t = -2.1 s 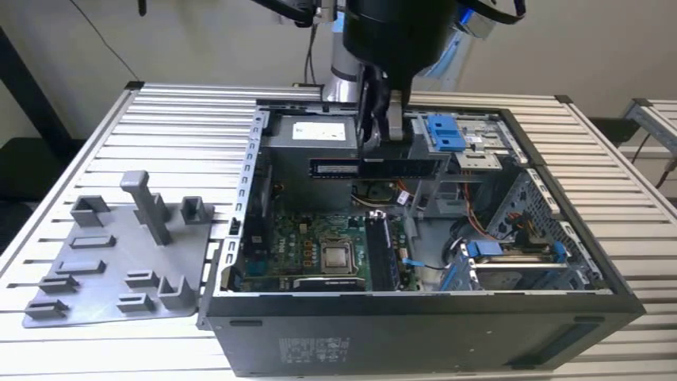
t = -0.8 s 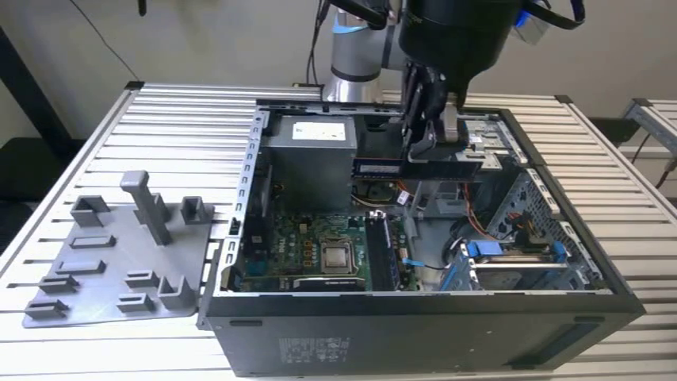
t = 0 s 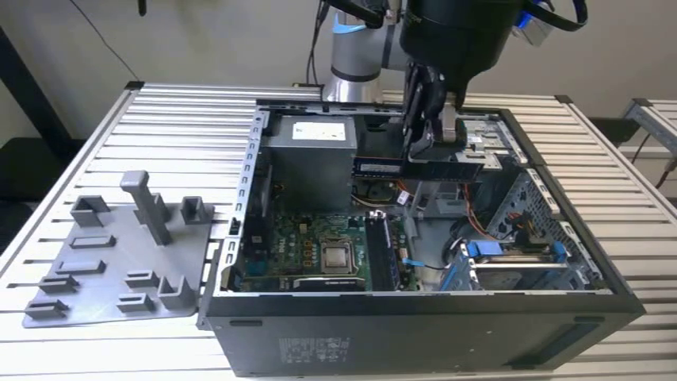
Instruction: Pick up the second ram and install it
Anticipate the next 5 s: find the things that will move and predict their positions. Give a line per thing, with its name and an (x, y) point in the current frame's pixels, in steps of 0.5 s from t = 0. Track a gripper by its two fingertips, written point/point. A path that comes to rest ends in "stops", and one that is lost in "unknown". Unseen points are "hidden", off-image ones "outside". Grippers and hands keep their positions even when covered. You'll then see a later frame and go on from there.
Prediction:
black RAM stick: (419, 168) (416, 158) (413, 147) (410, 137) (407, 127) stops
gripper: (409, 168)/(409, 171) (409, 162)/(410, 165) (406, 149)/(406, 151) (402, 136)/(403, 138) (399, 124)/(400, 127) stops

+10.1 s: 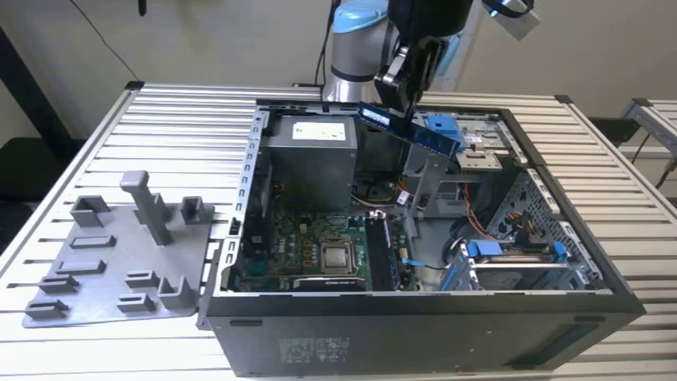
black RAM stick: (407, 130) (407, 131) (407, 131) (407, 133) (407, 134) (406, 136) (406, 138) (405, 140) (405, 141) stops

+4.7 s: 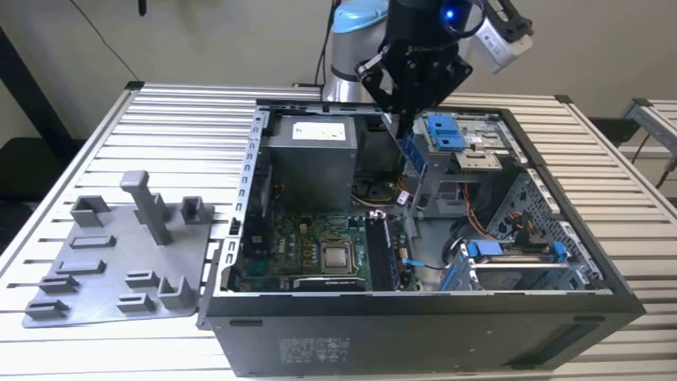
black RAM stick: (404, 144) (404, 146) (404, 148) (403, 150) (403, 151) (403, 153) (403, 158) (404, 164) (404, 171) (405, 178) (405, 182)
gripper: (401, 132)/(398, 133) (401, 134)/(398, 134) (401, 135)/(398, 135) (401, 136)/(398, 136) (402, 136)/(398, 136) (402, 137)/(398, 136) (401, 141)/(398, 141) (402, 146)/(398, 146) (403, 152)/(400, 152) (405, 158)/(402, 158) (406, 163)/(403, 163)

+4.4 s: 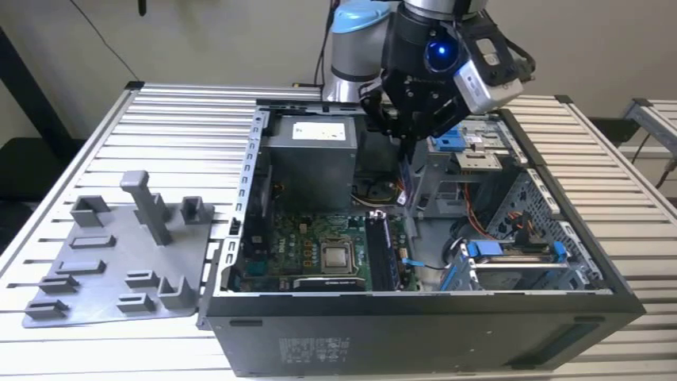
black RAM stick: (405, 177) (405, 181) (405, 185) (405, 189) (405, 194) (404, 198) (403, 203) (401, 208) (397, 214) (393, 219) (390, 224)
gripper: (405, 156)/(401, 156) (406, 162)/(403, 162) (406, 167)/(403, 167) (406, 171)/(402, 170) (405, 173)/(402, 173) (404, 176)/(401, 176) (403, 180)/(400, 180) (402, 185)/(398, 185) (400, 190)/(396, 190) (395, 194)/(392, 194) (388, 199)/(385, 199)

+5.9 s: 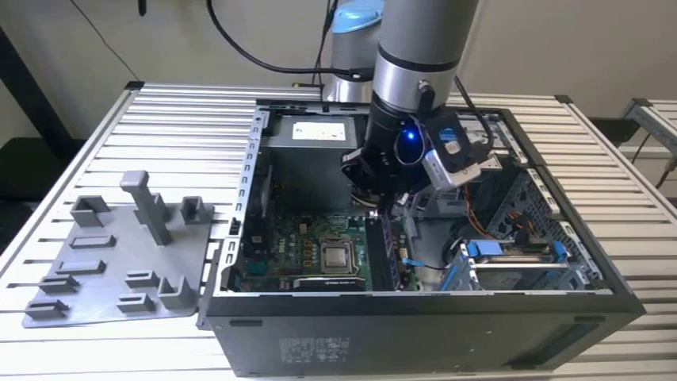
black RAM stick: (386, 233) (386, 234) (386, 237) (385, 241) (385, 245) (384, 249) (382, 252) (381, 255) (381, 257) stops
gripper: (386, 208)/(383, 208) (385, 209)/(382, 209) (385, 210)/(382, 210) (385, 216)/(382, 216) (384, 221)/(381, 221) (383, 225)/(380, 225) (382, 229)/(380, 229) (382, 233)/(379, 232) (381, 236)/(378, 235) stops

